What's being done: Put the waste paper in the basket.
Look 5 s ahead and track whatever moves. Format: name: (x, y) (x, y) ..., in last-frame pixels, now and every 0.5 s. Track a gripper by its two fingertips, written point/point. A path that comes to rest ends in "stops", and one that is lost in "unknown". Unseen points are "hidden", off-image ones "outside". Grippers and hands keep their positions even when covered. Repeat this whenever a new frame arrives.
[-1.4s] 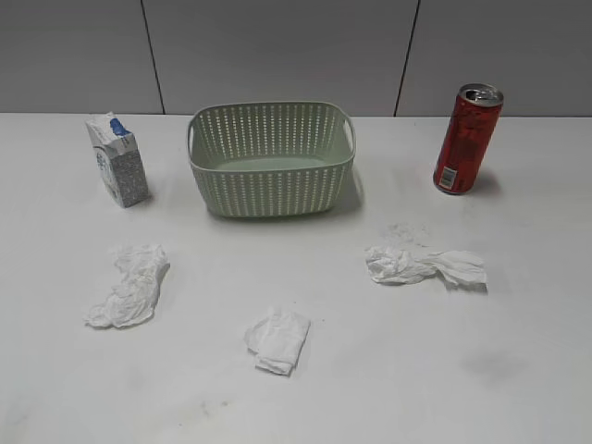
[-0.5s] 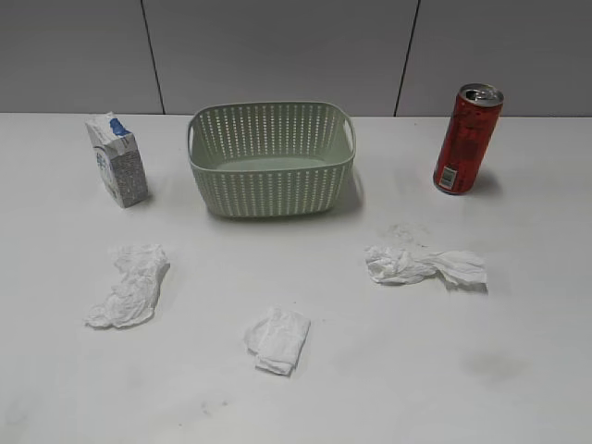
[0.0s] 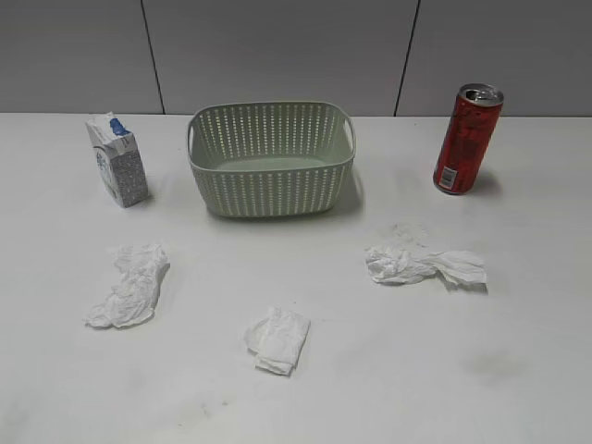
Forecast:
twisted white tissue: (426, 266) (426, 266) (426, 266) (426, 266) (426, 266) (415, 263) (398, 240) (333, 114) (281, 90) (279, 100) (278, 110)
robot's right gripper: outside outside outside (442, 232)/(490, 217) (401, 268)/(445, 259) (406, 271)/(434, 264) (417, 265)/(418, 265) (340, 94)/(340, 94) (286, 113)/(296, 110) (270, 137)/(312, 125) (367, 91)/(410, 85)

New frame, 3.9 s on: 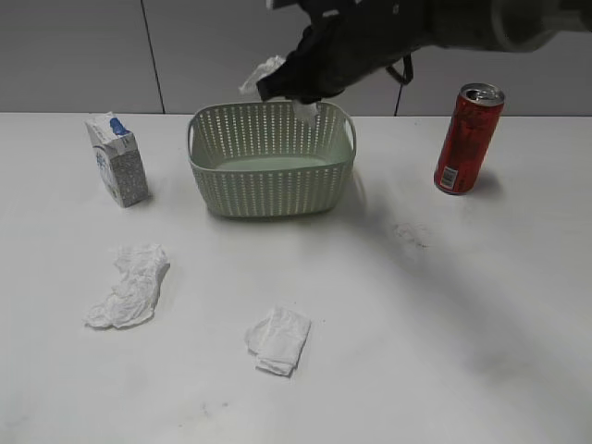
twisted white tissue: (281, 89) (280, 99) (278, 109) (276, 119) (275, 129) (273, 139) (271, 149) (270, 159) (268, 169) (266, 179) (266, 179)
robot's left gripper: outside outside outside outside outside outside outside outside outside outside outside/(44, 274)
robot's right gripper: (291, 94)/(294, 93) (269, 135)/(311, 123) (345, 104)/(388, 96) (497, 60)/(549, 53) (581, 138)/outside outside outside outside stops

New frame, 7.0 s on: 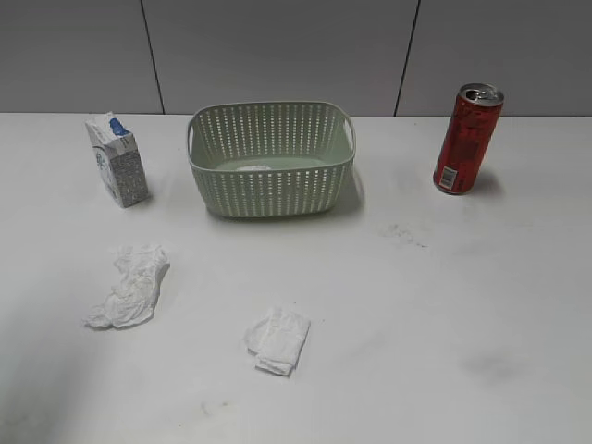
crumpled white tissue: (130, 288) (130, 288) (130, 288) (130, 288) (130, 288) (130, 288) (130, 288) (130, 288) (130, 288) (130, 288) (117, 287)
robot's left gripper: outside outside outside outside outside outside outside outside/(5, 193) (74, 239)/(121, 256) (104, 288)/(147, 302) (107, 298)/(144, 310)

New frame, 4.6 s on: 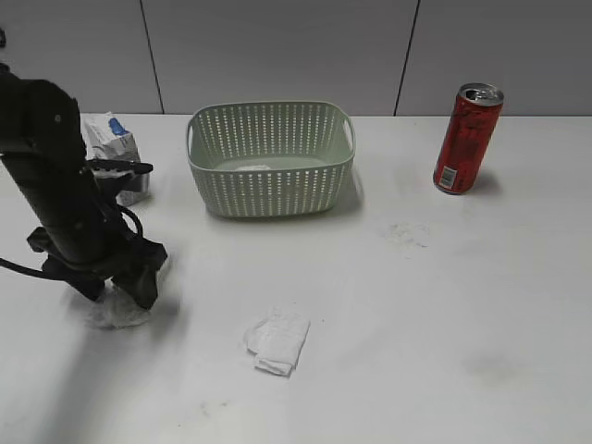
crumpled white tissue: (130, 288) (113, 286) (97, 212) (80, 96) (151, 22) (241, 51) (283, 154) (290, 161) stops
robot's left gripper: (104, 296)/(148, 310) (110, 298)/(137, 307) (107, 255)/(108, 256) (97, 121)/(99, 122) (178, 2)/(180, 3) (264, 84)/(265, 85) (260, 121)/(291, 140) (230, 122)/(266, 143) (142, 105)/(183, 121) (11, 39)/(61, 48) outside

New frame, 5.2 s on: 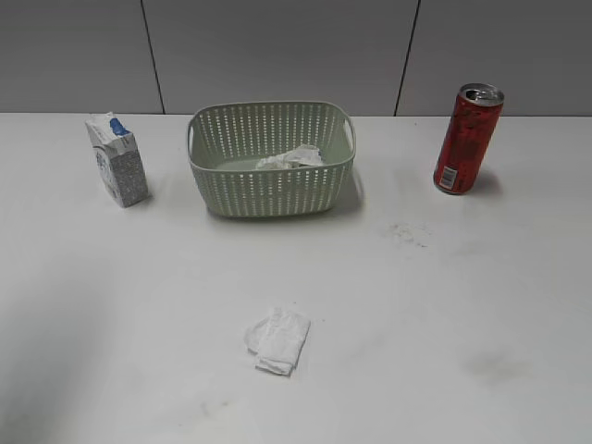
folded white tissue: (278, 341) (278, 341) (278, 341) (278, 341) (278, 341) (278, 341) (278, 341) (278, 341) (278, 341) (276, 340) (239, 278)
robot's right gripper: outside outside outside outside outside outside (572, 234)/outside (394, 255)/(436, 233) (297, 315)/(333, 282) (263, 359)/(296, 319) (264, 313)/(266, 312)

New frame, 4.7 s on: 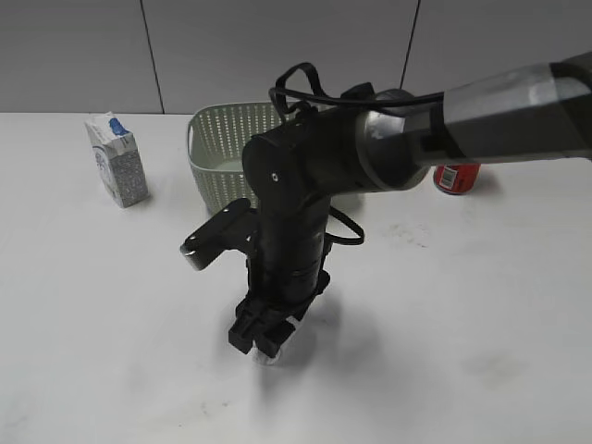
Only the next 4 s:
folded white tissue: (274, 338) (212, 230) (207, 86) (249, 91) (237, 150) (230, 165) stops
robot's right gripper: (265, 347)/(290, 317) (234, 256)/(234, 256) (223, 64)/(223, 63) (271, 81)/(273, 80) (247, 158)/(290, 146) (281, 51)/(331, 43) (419, 11)/(468, 8) (564, 72)/outside outside

